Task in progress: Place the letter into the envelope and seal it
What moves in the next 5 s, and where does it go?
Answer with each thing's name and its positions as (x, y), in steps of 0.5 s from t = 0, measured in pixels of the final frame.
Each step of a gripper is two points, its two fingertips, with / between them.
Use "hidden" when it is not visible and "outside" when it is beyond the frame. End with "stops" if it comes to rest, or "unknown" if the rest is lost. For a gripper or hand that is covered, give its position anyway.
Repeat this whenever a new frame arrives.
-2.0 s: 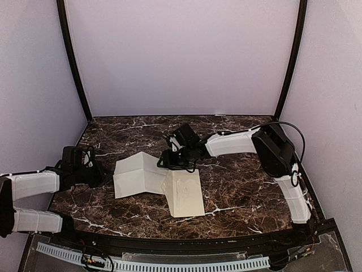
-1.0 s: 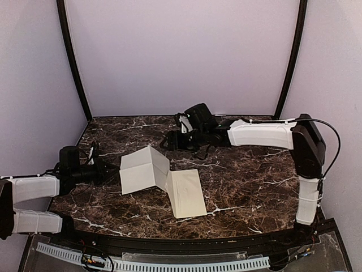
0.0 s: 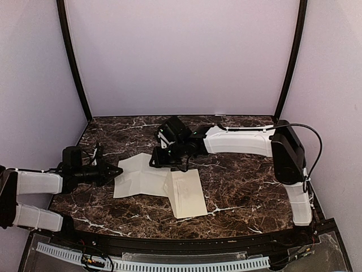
creased letter sheet: (141, 177) (139, 179) (137, 180) (137, 178) (138, 178) (141, 180) (146, 185) (148, 188) (144, 191) stops
robot's left gripper: (122, 171)/(122, 170) (116, 170)/(122, 163) (105, 178)/(117, 169) (109, 177)/(117, 172) (112, 177)/(118, 172) (119, 178)/(124, 174) (132, 180)/(137, 176) (134, 178)/(139, 174) (124, 172)/(133, 167) (127, 158)/(139, 153) (135, 169)/(145, 164)
robot's right gripper: (151, 165)/(158, 165) (152, 167)/(164, 167) (160, 166)/(172, 166) (160, 166)/(169, 167) (155, 167)/(164, 168) (151, 168)/(160, 170) (152, 172)/(161, 174) (151, 167)/(163, 169) (146, 180)/(163, 176) (142, 207)/(157, 194) (147, 213)/(160, 199)

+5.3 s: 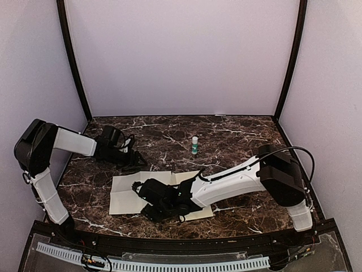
robot's left gripper: (138, 168)/(147, 165) (139, 169)/(147, 166) (140, 173)/(147, 171) (140, 178)/(146, 176) (141, 183)/(146, 180) (140, 186)/(145, 183) (137, 181)/(142, 178) (132, 179)/(139, 176) (111, 192)/(121, 184) (108, 204)/(116, 194) (112, 208)/(118, 199)
robot's right gripper: (146, 213)/(158, 197) (144, 217)/(155, 200) (143, 211)/(153, 195) (144, 204)/(155, 190) (142, 192)/(155, 178) (136, 191)/(147, 177) (147, 193)/(151, 190) (143, 186)/(152, 180) (145, 186)/(157, 181) (143, 184)/(156, 179) (143, 183)/(156, 178)

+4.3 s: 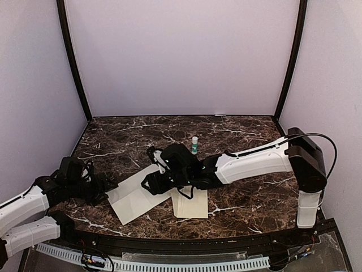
creased letter sheet: (141, 193) (141, 193) (141, 192) (140, 189) (139, 168) (145, 131) (158, 130) (167, 133) (168, 134) (167, 135) (172, 144)
robot's left gripper: (108, 196)/(117, 185) (111, 207)/(117, 197) (114, 205)/(117, 199) (116, 200)/(116, 200) (119, 162)/(119, 161) (121, 121)/(121, 121) (138, 117)/(138, 116) (152, 120)/(152, 120) (152, 120)/(152, 120) (154, 121)/(154, 121) (152, 126)/(156, 114)
robot's right gripper: (143, 184)/(155, 179) (143, 184)/(156, 178) (144, 184)/(157, 179) (146, 182)/(159, 177) (155, 168)/(171, 160) (167, 164)/(184, 150) (164, 169)/(185, 149) (172, 160)/(195, 141) (175, 156)/(193, 139) (176, 148)/(184, 141) (189, 144)/(190, 144)

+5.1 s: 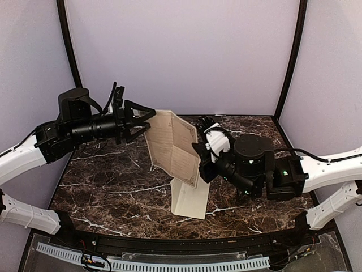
creased letter sheet: (173, 146) (187, 143) (196, 142) (191, 142) (188, 142) (186, 142) (184, 144) (180, 152) (176, 164) (172, 175) (169, 183)
robot's left gripper: (150, 125)/(155, 112) (128, 117)/(135, 113) (140, 136)/(148, 140) (150, 137)/(150, 145) (156, 140)/(154, 146) (157, 147)/(156, 149) (156, 147)/(156, 148) (152, 144)/(152, 144) (148, 149)/(148, 150) (149, 159)/(149, 159) (153, 165)/(153, 165)
robot's right gripper: (193, 144)/(193, 144) (203, 140)/(203, 140) (214, 140)/(214, 140) (222, 137)/(222, 137) (223, 137)/(223, 137) (222, 136)/(222, 135) (219, 136)/(219, 135) (224, 134)/(220, 128) (248, 109)/(247, 105) (220, 118)/(228, 116) (199, 147)/(205, 140)

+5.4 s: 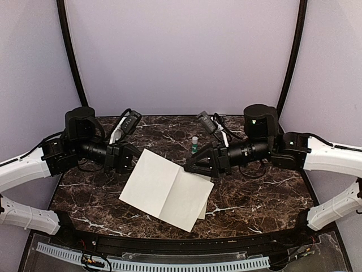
creased letter sheet: (167, 190) (167, 191) (168, 190) (171, 180) (172, 182) (172, 187) (172, 187) (169, 184) (168, 184) (169, 186) (185, 184)
robot's left gripper: (153, 166)/(153, 166) (153, 166)/(153, 166) (156, 167)/(155, 167) (137, 139)/(136, 146) (152, 144)/(151, 150) (158, 149)/(155, 153) (157, 156)/(157, 157) (152, 152)/(152, 152) (151, 153)/(151, 153) (150, 153)/(150, 154) (127, 123)/(134, 130)
robot's right gripper: (185, 168)/(187, 162) (179, 172)/(179, 169) (175, 176)/(175, 176) (181, 165)/(181, 165) (180, 170)/(180, 170) (179, 174)/(179, 174) (178, 174)/(178, 174) (183, 173)/(183, 172) (187, 175)/(187, 173) (186, 177)/(186, 177) (193, 170)/(193, 170)

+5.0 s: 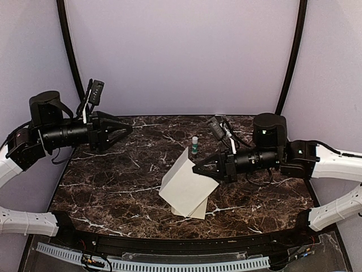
creased letter sheet: (186, 184) (185, 185) (182, 186) (183, 189) (181, 189) (180, 181) (180, 168) (178, 167) (178, 170) (179, 180) (178, 174)
robot's left gripper: (127, 123)/(133, 129) (154, 145)/(158, 153) (172, 165)/(175, 171) (176, 173)/(178, 177) (178, 176)/(178, 177) (171, 166)/(171, 167) (171, 157)/(171, 157) (166, 155)/(166, 155) (168, 155)/(166, 158) (173, 158)/(173, 161) (174, 156)/(174, 156)
robot's right gripper: (193, 169)/(193, 169) (193, 167)/(193, 167) (188, 170)/(188, 170) (186, 171)/(187, 171) (186, 170)/(187, 168) (202, 165)/(205, 157) (189, 171)/(190, 165) (186, 164)/(185, 160) (188, 158)/(188, 158) (187, 170)/(187, 170) (188, 176)/(189, 169)

